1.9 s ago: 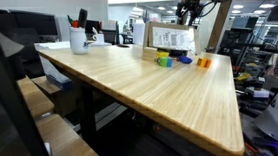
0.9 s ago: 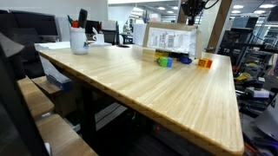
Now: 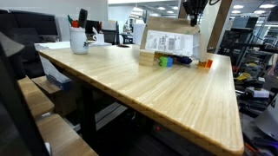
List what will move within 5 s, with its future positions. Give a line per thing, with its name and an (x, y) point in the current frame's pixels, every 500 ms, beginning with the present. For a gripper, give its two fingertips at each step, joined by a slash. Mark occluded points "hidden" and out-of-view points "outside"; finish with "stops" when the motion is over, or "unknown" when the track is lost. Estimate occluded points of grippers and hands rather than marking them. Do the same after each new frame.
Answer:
cardboard box: (171, 38) (171, 40) (172, 41) (171, 41) (169, 40) (167, 39) (166, 38) (165, 38) (164, 37) stops
gripper: (193, 25)/(193, 25) (193, 33)/(192, 34) (191, 42)/(191, 43) (185, 42)/(184, 42) (178, 38)/(177, 38) (176, 36)/(175, 36) (175, 34)/(174, 33) (172, 30)/(172, 29) (170, 24)/(170, 24) (169, 22)/(168, 22) (168, 21)/(168, 21)

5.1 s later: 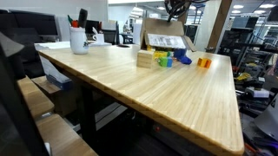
gripper: (169, 21)/(168, 21) (170, 21)/(169, 21) (170, 20)/(169, 20) (170, 20)/(170, 20) (168, 14)/(167, 13) (169, 3)/outside (178, 13)/(162, 8) (187, 23)/(171, 20) (196, 29)/(182, 24) (199, 31)/(186, 25) (200, 34)/(188, 27)

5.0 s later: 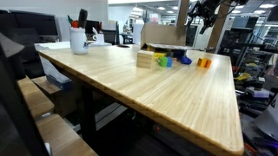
gripper: (200, 34)/(188, 27) (200, 35)/(188, 29) (199, 42)/(186, 36) (197, 48)/(184, 42) (198, 50)/(184, 43) (197, 49)/(184, 42) (196, 51)/(183, 43) (196, 52)/(183, 43) (196, 55)/(183, 47) (193, 54)/(185, 48) (190, 50)/(188, 49)

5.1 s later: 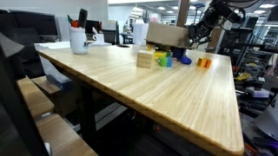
cardboard box: (168, 36) (168, 36) (169, 35) (168, 33) (166, 30) (166, 28) (171, 29) (178, 27) (183, 26) (185, 25) (179, 26)
dark blue cube: (180, 54) (180, 54) (180, 54) (180, 54) (180, 54) (180, 54) (180, 54) (181, 54) (183, 55) (186, 55) (186, 55)
gripper: (190, 50)/(188, 49) (191, 48)/(190, 47) (193, 46)/(193, 45) (198, 39)/(197, 39) (199, 28)/(198, 28) (198, 18)/(198, 18) (200, 10)/(199, 9) (204, 4)/(203, 3) outside outside (205, 7)/(204, 7)

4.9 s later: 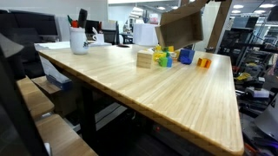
cardboard box: (180, 26) (177, 28) (178, 25) (179, 25) (180, 25) (181, 28) (181, 33) (182, 36) (181, 37) (179, 44) (179, 44)
gripper: (207, 3)/(207, 2) (200, 13)/(200, 13) (204, 4)/(203, 4) outside outside outside (204, 5)/(198, 4) (209, 6)/(197, 4) (221, 20)/(201, 18) (227, 31)/(207, 31) (227, 32)/(209, 35)

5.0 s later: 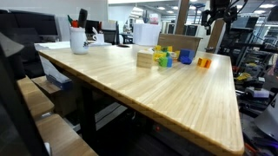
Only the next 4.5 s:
gripper: (227, 32)/(209, 35) (224, 32)/(211, 36) (219, 30)/(211, 34) (211, 25)/(209, 28) (211, 25)/(209, 28) (208, 26)/(205, 28) (199, 23)/(193, 24) (196, 25)/(191, 26) stops

